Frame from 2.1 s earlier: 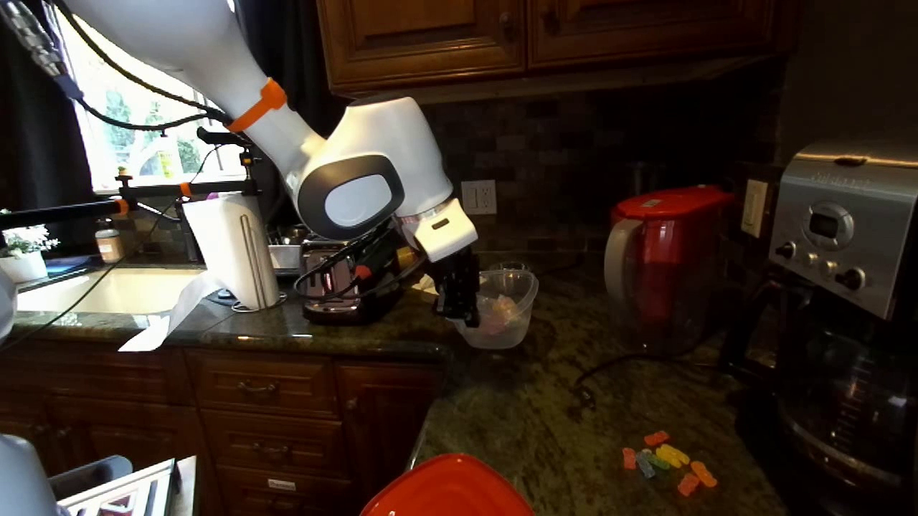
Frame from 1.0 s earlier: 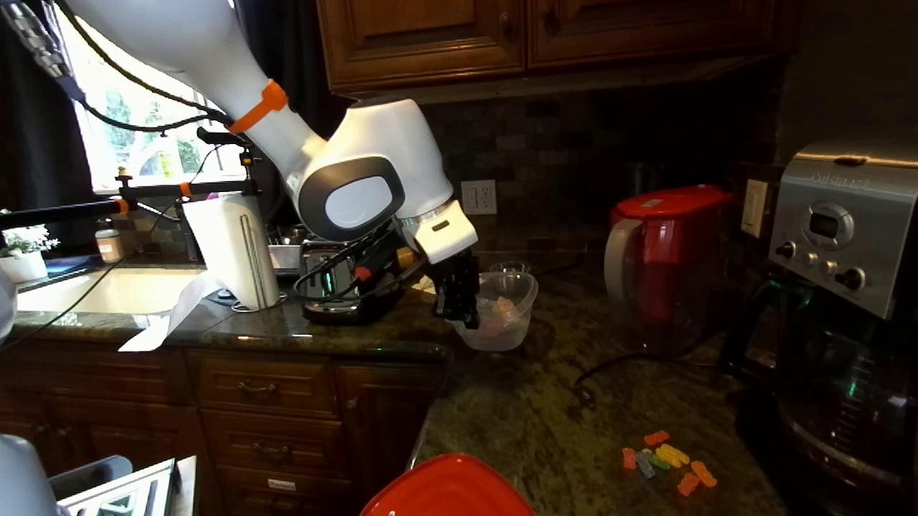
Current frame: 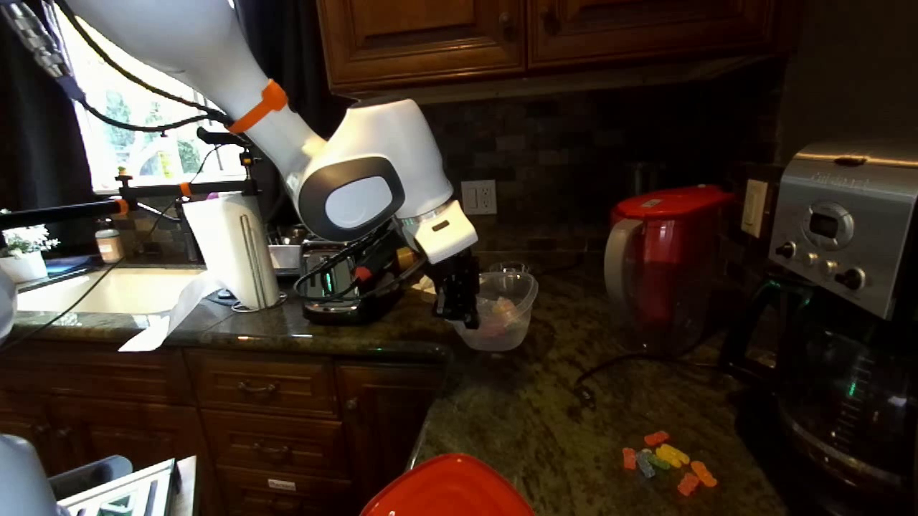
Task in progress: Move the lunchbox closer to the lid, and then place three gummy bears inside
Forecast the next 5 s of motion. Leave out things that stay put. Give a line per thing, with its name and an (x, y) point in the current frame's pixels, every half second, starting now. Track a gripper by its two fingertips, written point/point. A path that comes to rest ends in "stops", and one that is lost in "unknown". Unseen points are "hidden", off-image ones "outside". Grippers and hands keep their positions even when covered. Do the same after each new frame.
clear plastic lunchbox: (495, 310) (495, 310) (497, 310) (500, 310) (503, 311) (508, 313) (512, 325) (515, 339) stops
gripper: (474, 326)/(475, 323) (474, 326)/(475, 323) (474, 326)/(475, 324) (477, 325)/(478, 323) (479, 326)/(480, 323) (487, 325)/(488, 323) (483, 326)/(485, 324) (486, 350)/(488, 347) (484, 356)/(500, 337) (504, 324)/(541, 285) (514, 381)/(576, 339)

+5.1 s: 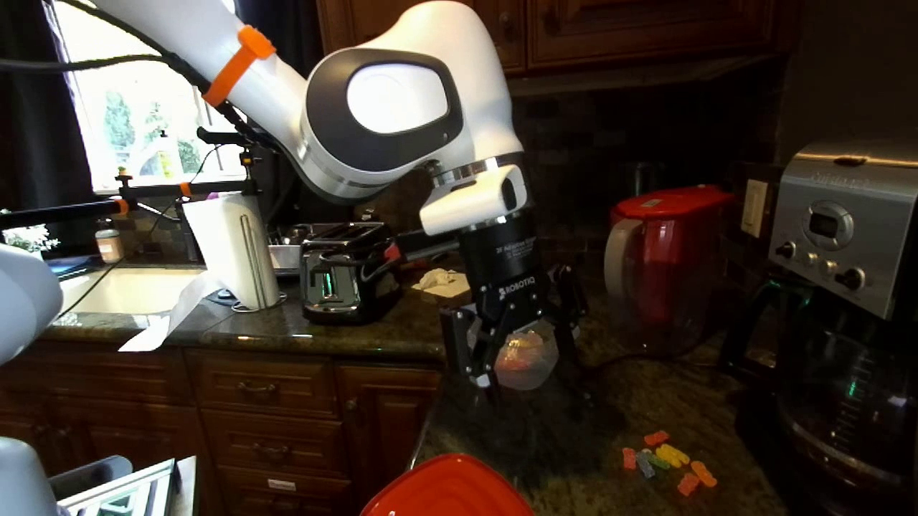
yellow gummy bear: (671, 454) (671, 454) (671, 454) (671, 454) (671, 454) (671, 454) (673, 454) (676, 453) hidden (625, 411) (584, 369)
green gummy bear: (658, 462) (658, 462) (658, 462) (658, 462) (658, 462) (658, 462) (659, 460) (657, 453) (644, 439) (620, 420) (578, 376)
gripper: (504, 403)/(570, 363) (506, 416)/(571, 379) (552, 398)/(615, 366) (583, 411)/(640, 387) (610, 420)/(668, 393) (621, 454)/(680, 427) (634, 468)/(694, 442) (656, 472)/(694, 454) (674, 459)/(683, 455) (652, 429)/(657, 426) (596, 373)/(601, 370)

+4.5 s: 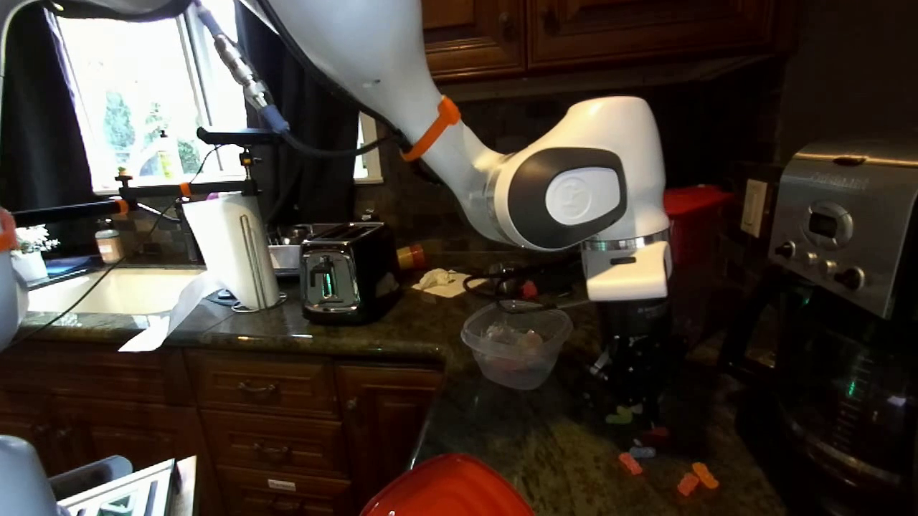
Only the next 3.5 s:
yellow gummy bear: (625, 411) (581, 366) (536, 321) (508, 302) (502, 310) (497, 317) (501, 336) (517, 364)
green gummy bear: (618, 419) (575, 373) (531, 328) (504, 310) (498, 318) (494, 324) (493, 340) (498, 358)
gripper: (649, 427)/(654, 424) (592, 367)/(596, 364) (537, 303)/(541, 300) (526, 308)/(540, 298) (520, 311)/(548, 290) (515, 318)/(543, 296) (512, 338)/(540, 316) (518, 349)/(549, 328)

